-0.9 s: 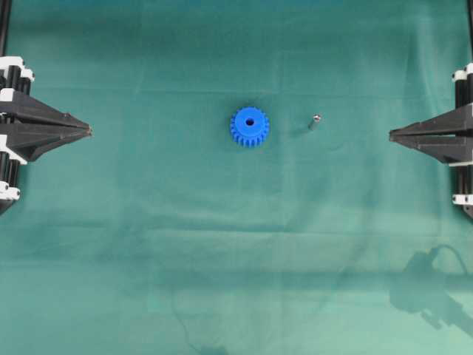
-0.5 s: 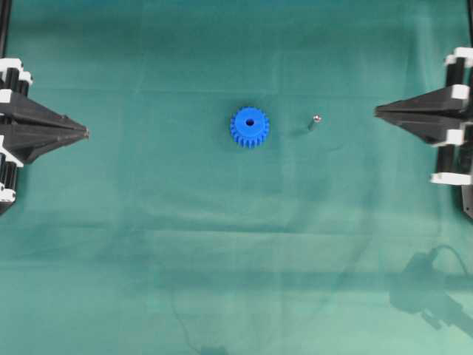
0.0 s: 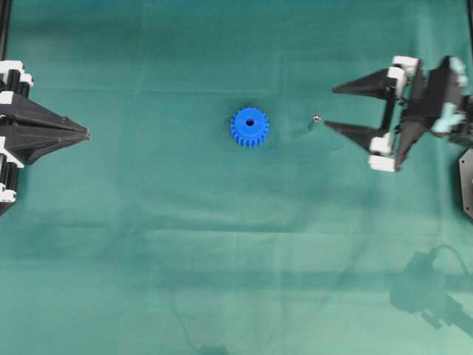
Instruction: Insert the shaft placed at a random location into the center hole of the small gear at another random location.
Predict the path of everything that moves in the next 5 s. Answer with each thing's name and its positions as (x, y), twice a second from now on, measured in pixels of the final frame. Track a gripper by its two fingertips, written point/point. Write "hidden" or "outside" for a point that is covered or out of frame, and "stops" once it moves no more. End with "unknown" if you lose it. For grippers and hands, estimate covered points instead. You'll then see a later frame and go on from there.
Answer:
small metal shaft: (314, 123) (314, 123) (314, 123) (315, 120) (318, 113) (293, 106) (251, 108) (248, 112) (250, 117) (250, 120) (250, 122)
robot's right gripper: (316, 125)/(327, 82) (299, 127)/(312, 93) (301, 121)/(305, 109) (302, 119)/(306, 108) (306, 111)/(310, 98) (283, 104)/(287, 92) (233, 107)/(237, 94) (231, 111)/(235, 98) (232, 116)/(235, 103) (232, 118)/(236, 106) (233, 121)/(237, 109)

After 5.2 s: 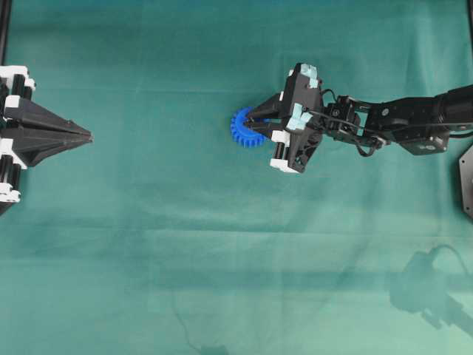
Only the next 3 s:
robot's right gripper: (234, 121)/(237, 110) (234, 122)/(237, 110) (230, 132)/(241, 96) (234, 122)/(245, 82) (250, 120)/(260, 78) (309, 131)/(317, 89) (336, 137)/(343, 93)

